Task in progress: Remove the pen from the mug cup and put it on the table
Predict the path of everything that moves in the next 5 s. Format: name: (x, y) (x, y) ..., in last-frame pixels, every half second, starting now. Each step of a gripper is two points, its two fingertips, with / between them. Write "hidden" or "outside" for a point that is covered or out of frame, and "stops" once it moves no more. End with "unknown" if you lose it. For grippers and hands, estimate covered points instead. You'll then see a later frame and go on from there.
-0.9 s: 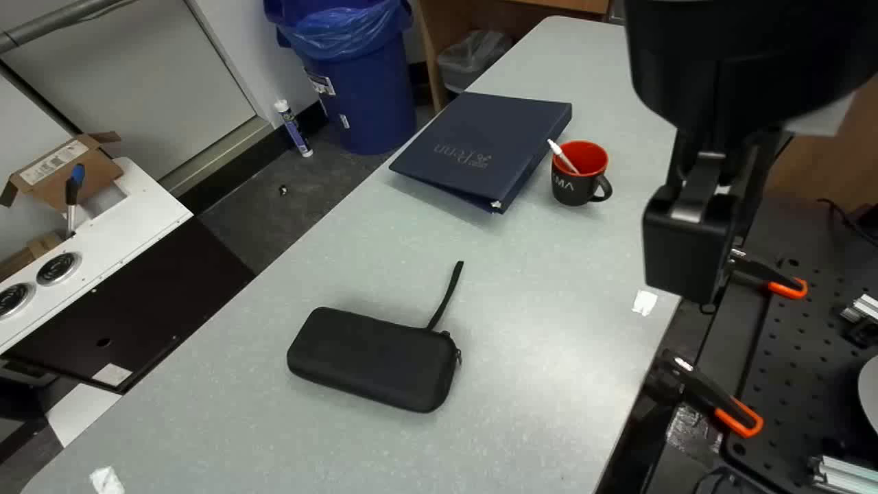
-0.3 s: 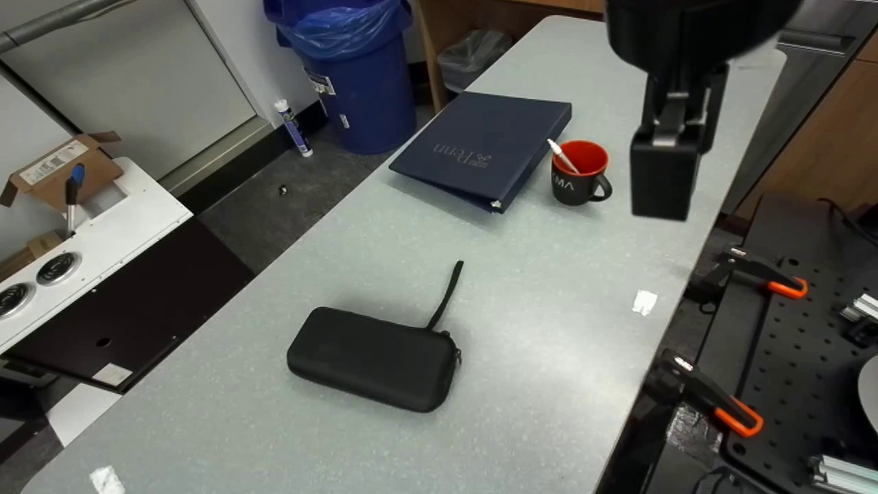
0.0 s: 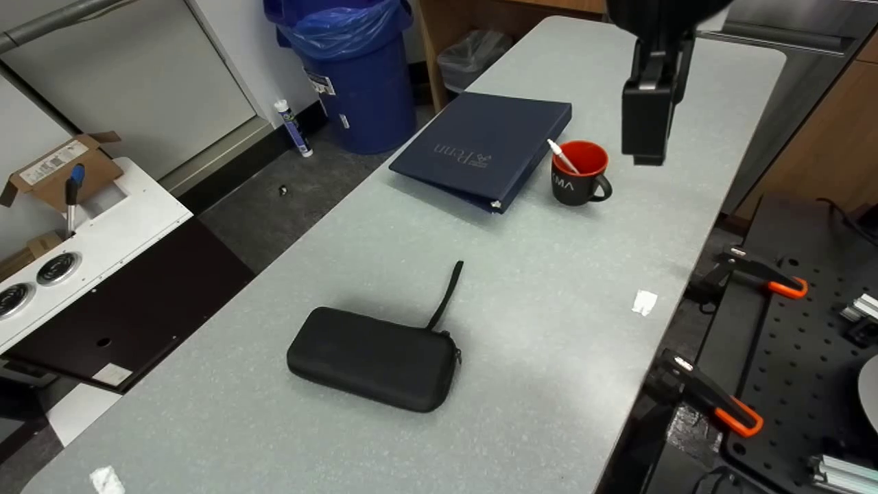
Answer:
white and grey pen: (571, 166) (571, 166) (571, 166) (571, 166) (571, 166) (571, 166) (571, 166) (571, 167) (570, 169) (578, 151) (583, 151)
gripper: (669, 76)/(647, 153) (680, 78)/(654, 141) (660, 83)/(633, 141) (610, 103)/(578, 142) (600, 110)/(568, 147) (580, 121)/(549, 156) (568, 128)/(538, 161) (558, 143)/(540, 162) (548, 150)/(545, 153) (557, 132)/(555, 134) (563, 103)/(561, 106)

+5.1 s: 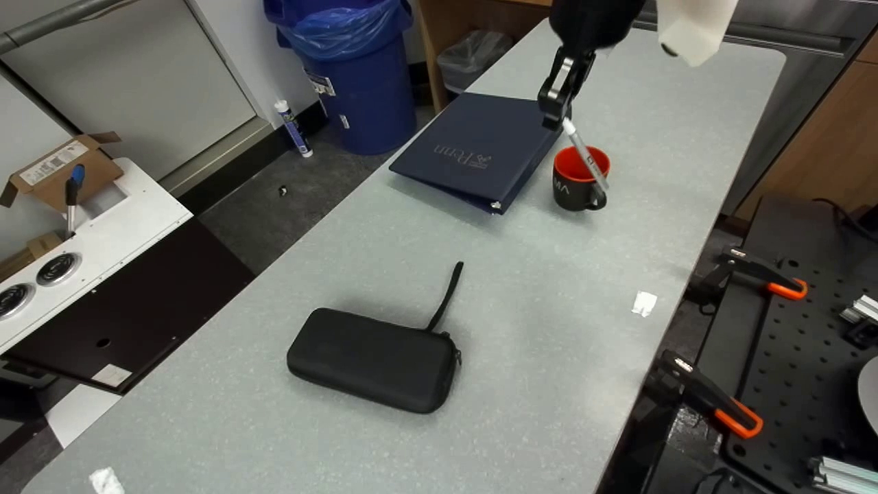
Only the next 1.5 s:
white and grey pen: (584, 152) (559, 240) (537, 255) (530, 259)
gripper: (551, 123)/(549, 126) (525, 227)/(524, 231) (501, 241)/(501, 244) (493, 228)/(488, 251)

